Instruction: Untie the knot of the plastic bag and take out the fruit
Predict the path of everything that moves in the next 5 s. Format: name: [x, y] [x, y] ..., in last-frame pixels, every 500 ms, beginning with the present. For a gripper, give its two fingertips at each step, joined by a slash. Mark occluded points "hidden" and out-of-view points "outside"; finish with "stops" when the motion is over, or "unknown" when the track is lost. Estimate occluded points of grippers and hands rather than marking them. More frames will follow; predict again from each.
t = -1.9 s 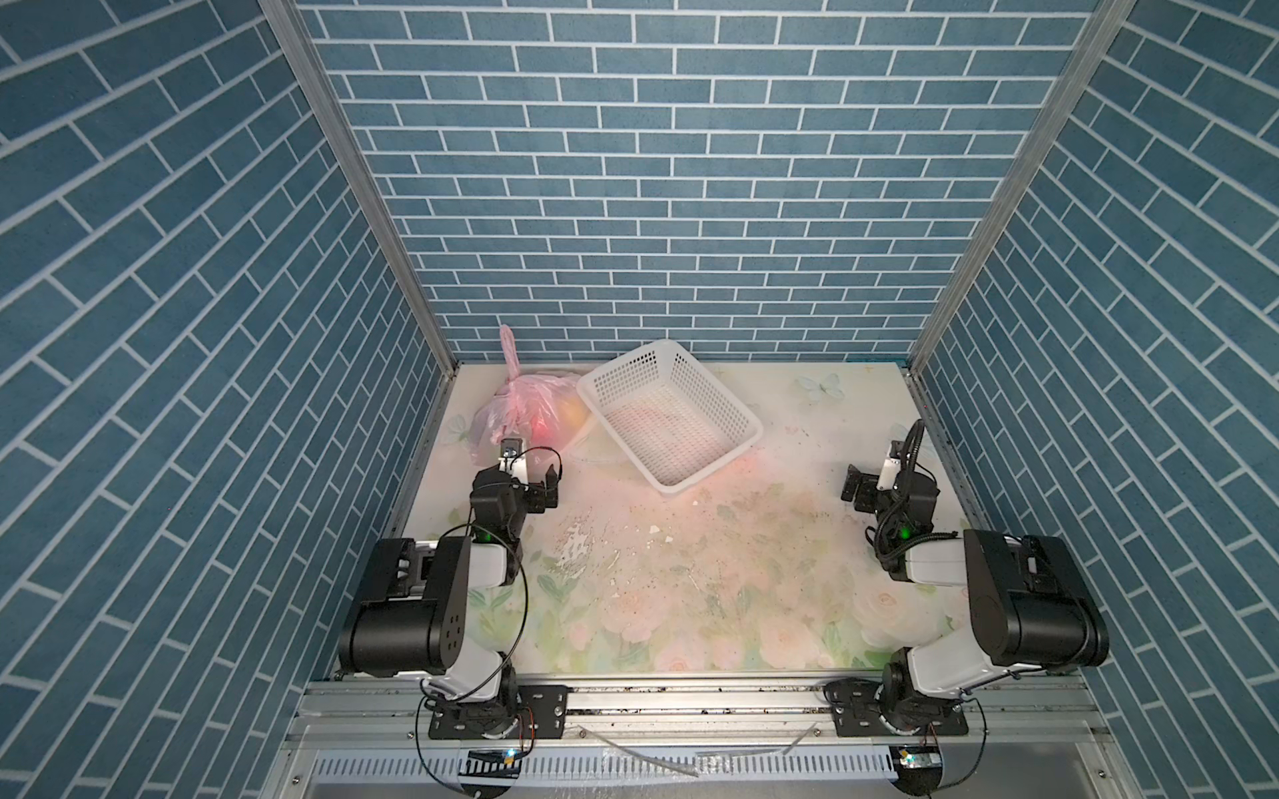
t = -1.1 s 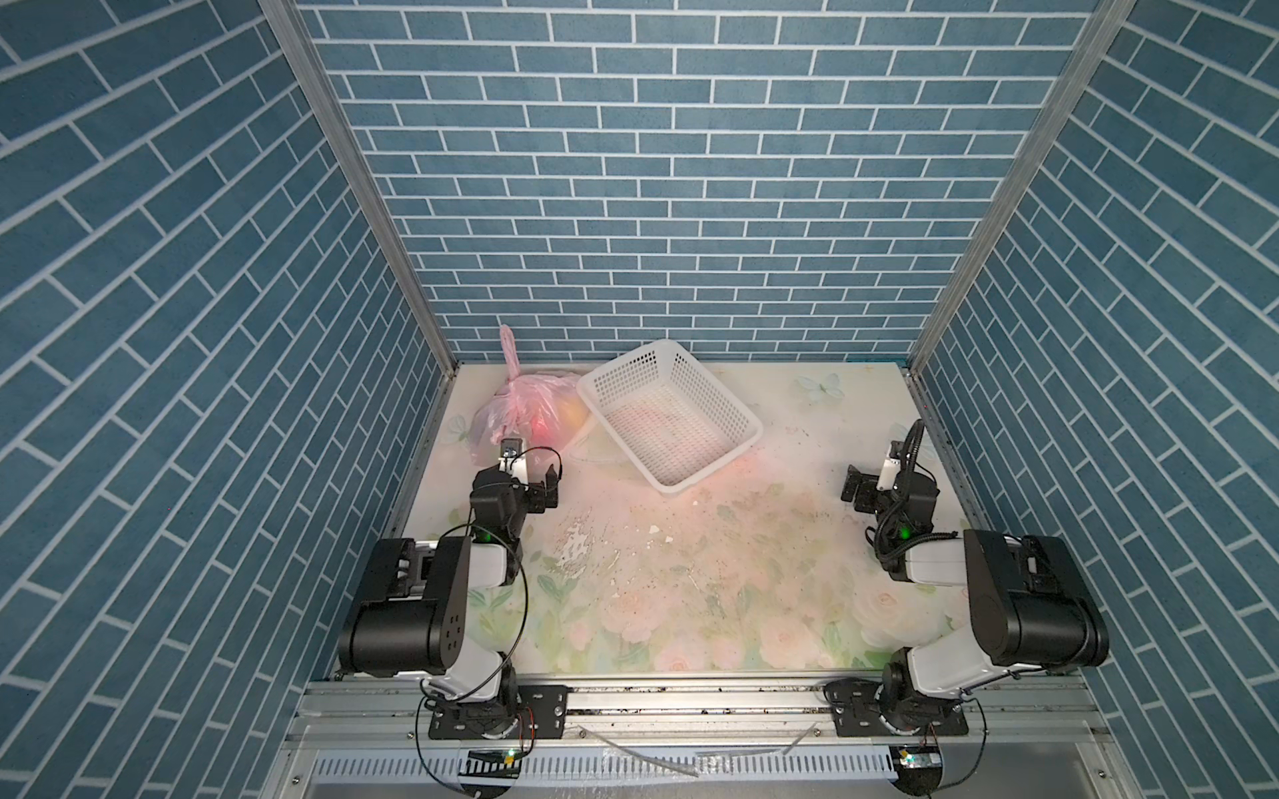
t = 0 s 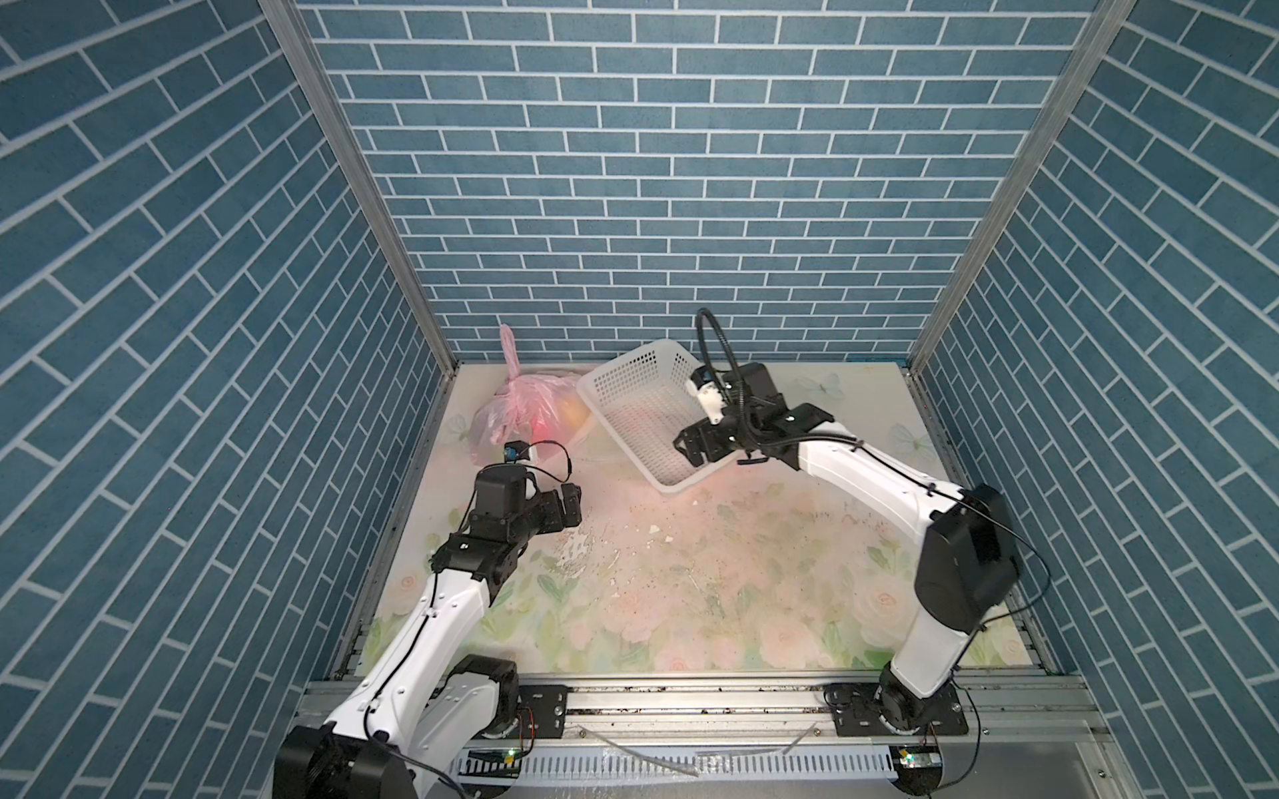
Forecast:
white plastic basket: [669, 415] [669, 415] [674, 411] [764, 412] [837, 417] [844, 419] stops
pink plastic bag of fruit: [530, 411] [530, 411] [531, 411] [533, 411] [534, 411] [534, 411] [534, 412] [536, 414] [537, 417] [542, 423] [590, 492]
left gripper: [512, 485]/[544, 485] [513, 487]/[545, 487] [514, 487]/[546, 487] [517, 487]/[549, 487] [518, 487]/[550, 487] [513, 437]/[545, 437] [509, 389]/[540, 389] [500, 388]/[525, 388] [506, 397]/[524, 397] [516, 407]/[522, 407] [602, 459]/[608, 461]
right gripper: [685, 433]/[705, 413] [637, 452]/[653, 434] [633, 446]/[639, 439] [712, 434]/[716, 432] [779, 425]/[785, 423] [784, 424]/[798, 419] [787, 424]/[809, 416] [777, 434]/[801, 424] [777, 435]/[801, 425] [777, 439]/[801, 429] [782, 448]/[808, 438]

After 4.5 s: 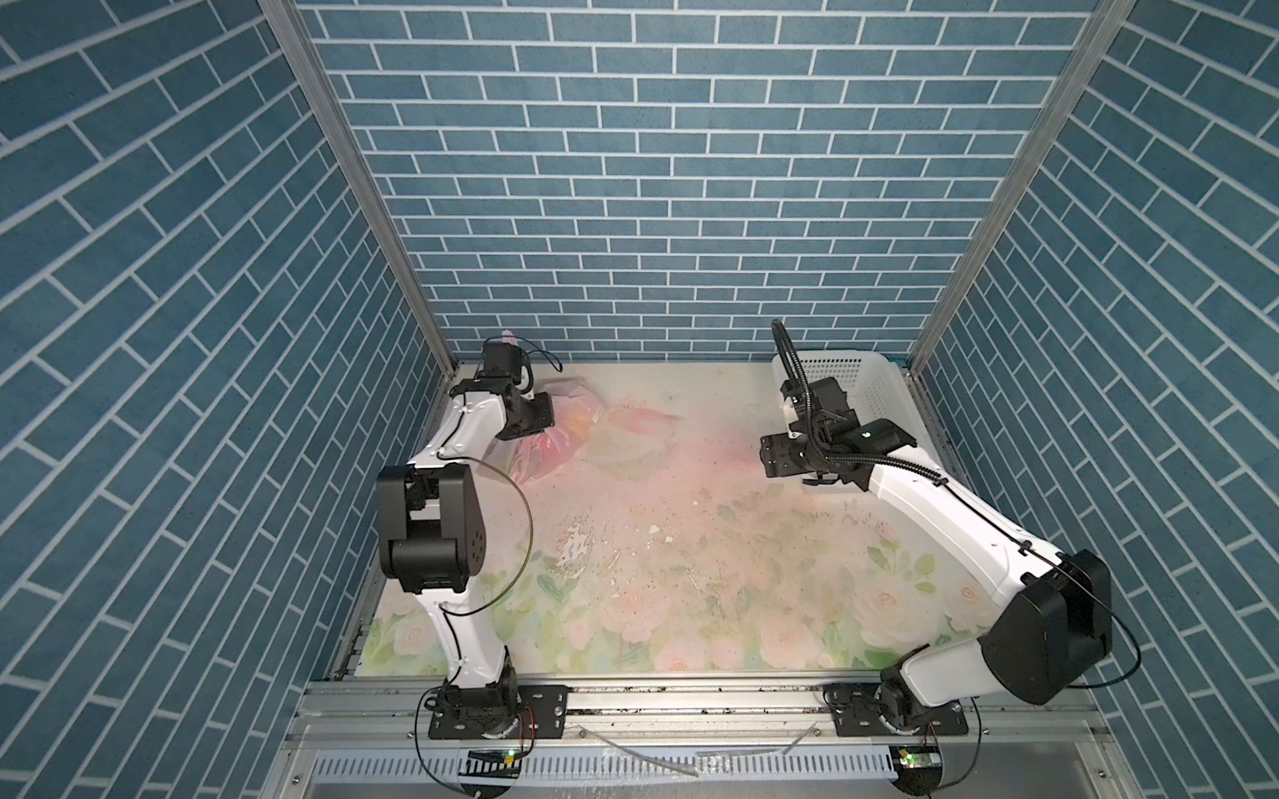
pink plastic bag of fruit: [542, 423] [590, 492] [665, 539] [681, 544] [682, 543] [683, 542] [684, 540] [685, 538] [685, 531] [692, 533] [701, 537]
left gripper: [516, 407]/[522, 407] [602, 459]/[608, 461] [677, 516]/[683, 518] [677, 521]/[697, 529] [672, 527]/[692, 534] [670, 536]/[684, 541] [669, 539]/[679, 543] [668, 539]/[675, 542] [652, 532]/[658, 534] [631, 527]/[636, 530] [612, 528]/[616, 532]
right gripper: [777, 439]/[801, 429] [782, 448]/[808, 438] [790, 456]/[816, 446] [775, 475]/[798, 459] [747, 494]/[767, 475] [717, 512]/[735, 492] [702, 517]/[715, 502] [696, 514]/[703, 506] [700, 504]/[704, 500] [741, 507]/[745, 503] [785, 513]/[789, 509]

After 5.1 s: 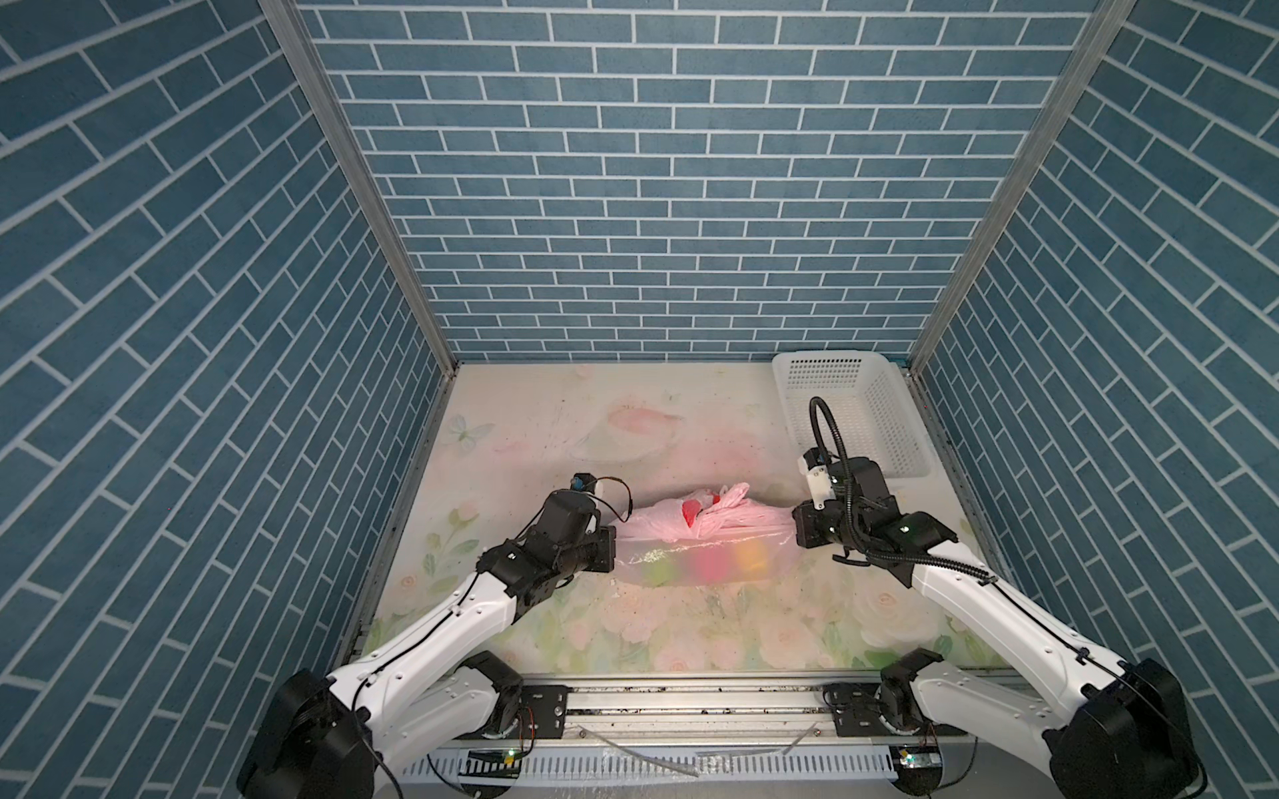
left gripper: [608, 529]/[611, 533] [610, 519]/[614, 523] [611, 515]/[616, 519] [610, 520]/[614, 524] [606, 520]/[620, 528] [667, 523]/[687, 539] [712, 505]/[727, 522] [715, 495]/[724, 504] [693, 488]/[697, 492] [660, 475]/[664, 479] [654, 454]/[658, 458]
right gripper: [793, 513]/[797, 509] [775, 515]/[793, 503] [733, 517]/[747, 497] [754, 493]/[761, 485] [779, 488]/[783, 484] [775, 492]/[779, 488] [768, 493]/[772, 489] [770, 492]/[774, 488] [772, 487]/[776, 483] [770, 479]/[774, 475] [758, 467]/[772, 459]

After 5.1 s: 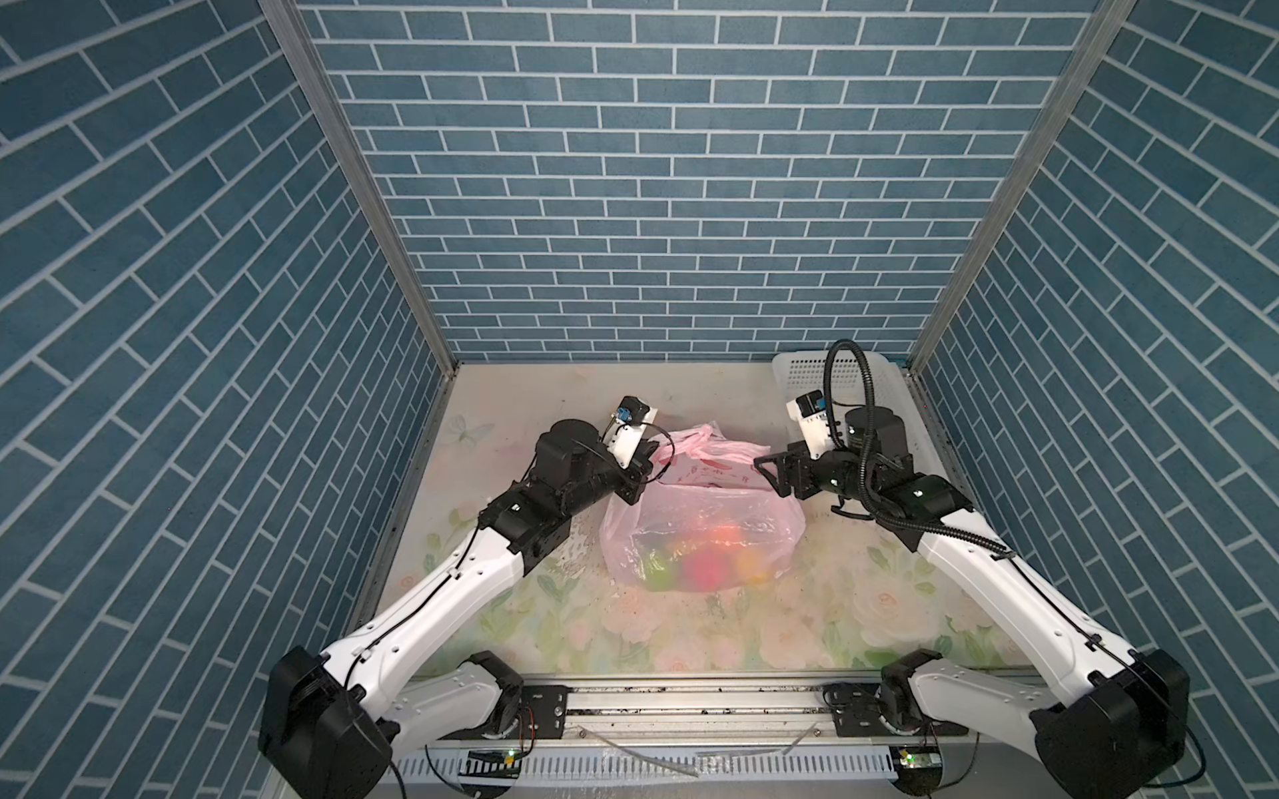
pink plastic bag of fruit: [701, 513] [697, 503] [695, 497] [698, 499] [701, 499] [703, 495] [701, 490] [697, 480] [698, 450] [699, 488] [701, 489]
left gripper: [655, 447]/[659, 451] [647, 437]/[652, 441] [636, 439]/[639, 443] [641, 468]/[660, 481] [672, 467]/[692, 485] [677, 441]/[687, 451] [657, 427]/[663, 432] [634, 418]/[639, 422] [619, 418]/[623, 422] [611, 463]/[615, 467] [623, 467]/[627, 471]
right gripper: [753, 463]/[771, 453] [741, 457]/[747, 451] [757, 443]/[761, 439] [755, 443]/[758, 439] [753, 443]/[757, 439] [753, 443]/[757, 439] [753, 436]/[756, 432] [751, 423]/[755, 419] [749, 407]/[753, 403] [759, 461]/[767, 454] [761, 484]/[779, 471]

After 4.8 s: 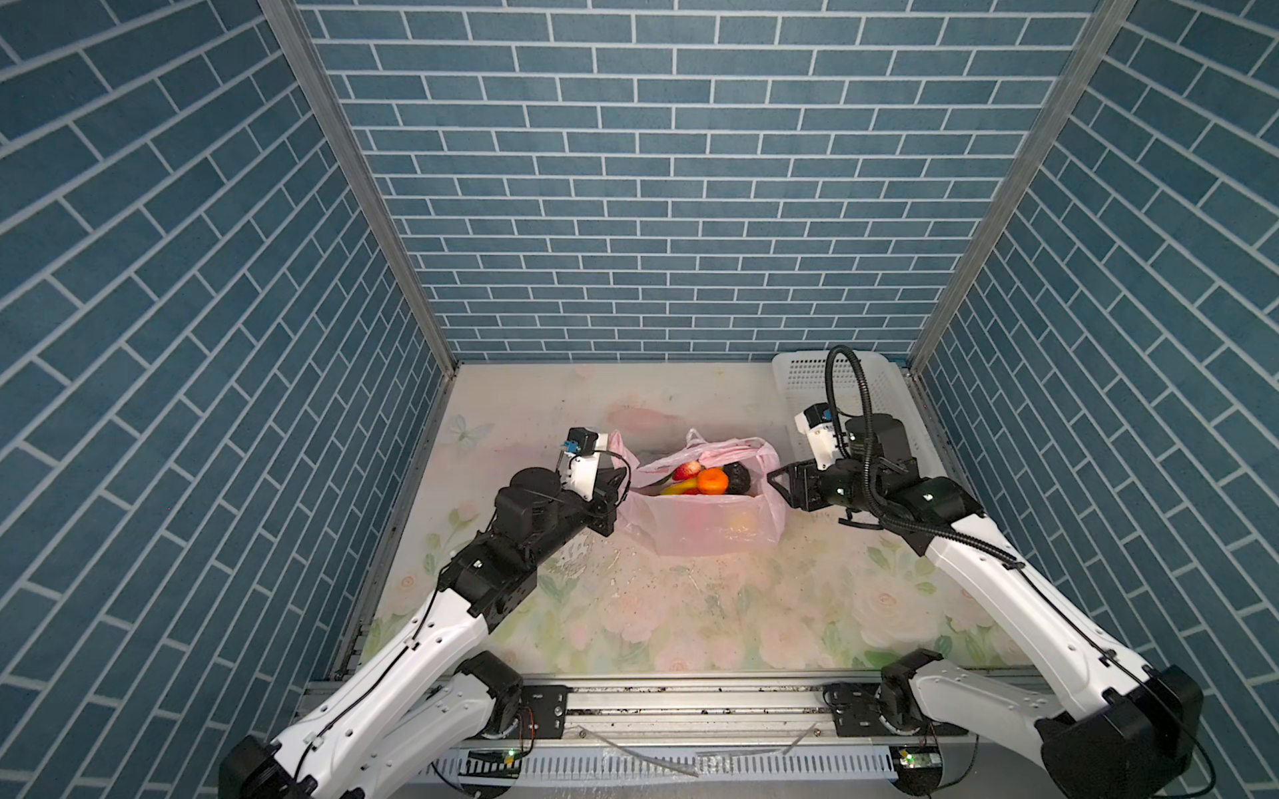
left gripper: [618, 469]/[621, 473] [633, 463]/[637, 467] [644, 468]/[648, 472] [647, 471]/[652, 475] [642, 473]/[646, 477] [629, 472]/[633, 476] [616, 467]/[620, 471] [616, 457]/[620, 461] [618, 449]/[621, 453] [616, 437]/[620, 441] [618, 435]/[621, 439]
right gripper: [767, 479]/[783, 467] [747, 493]/[769, 477] [724, 448]/[737, 433] [719, 423]/[727, 414] [741, 430]/[747, 423] [796, 443]/[800, 436] [833, 447]/[837, 441] [839, 449]/[845, 443] [829, 445]/[835, 439] [831, 449]/[839, 439] [755, 423]/[781, 405]

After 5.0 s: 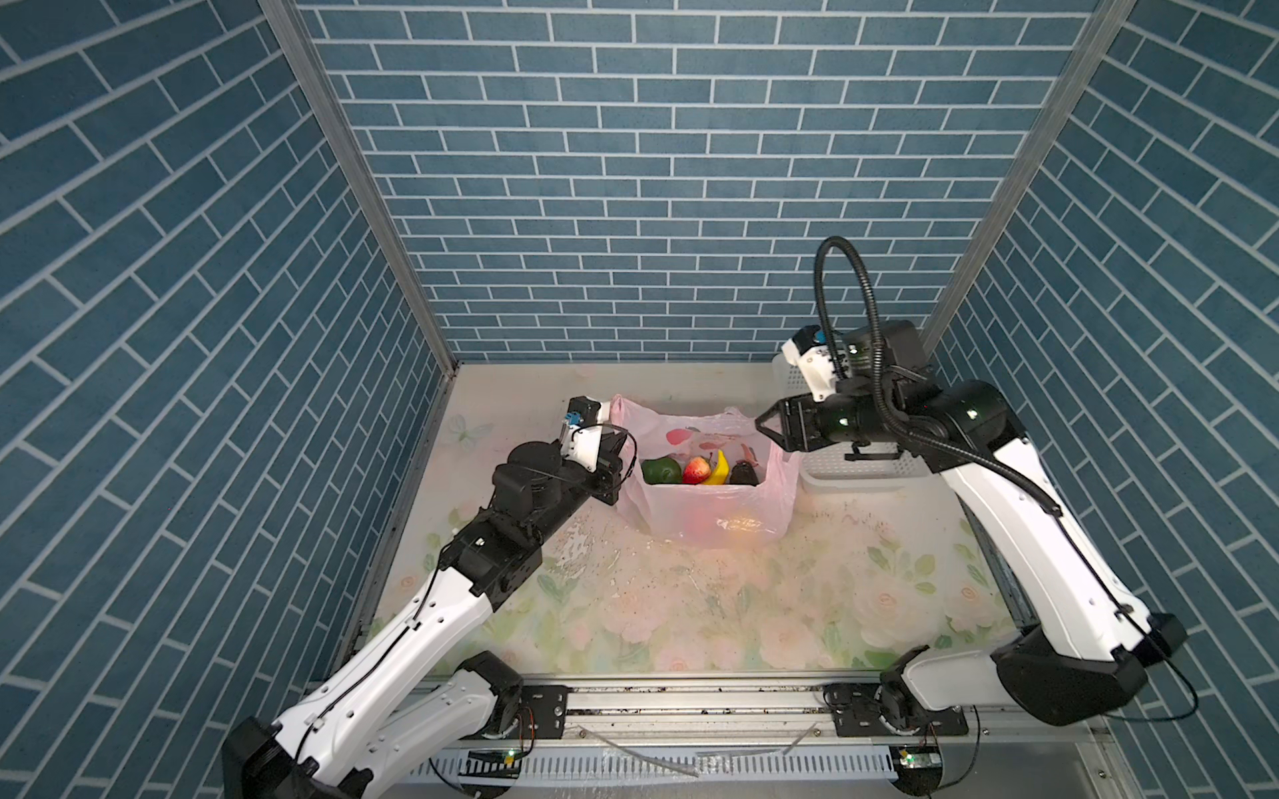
pink plastic bag of fruit: [705, 475] [703, 475] [701, 483] [701, 503] stops
left gripper: [618, 435]/[621, 439] [614, 431]/[618, 435] [610, 449]/[614, 453] [616, 476]/[633, 478] [625, 483]/[647, 491] [619, 484]/[642, 492] [626, 495]/[655, 505] [648, 489]/[672, 504] [653, 481]/[677, 496] [656, 474]/[679, 490] [658, 471]/[679, 487]
right gripper: [755, 423]/[781, 405] [697, 449]/[717, 437] [765, 485]/[783, 473] [735, 495]/[753, 480] [721, 497]/[739, 483] [692, 504]/[713, 489] [672, 508]/[695, 493] stops

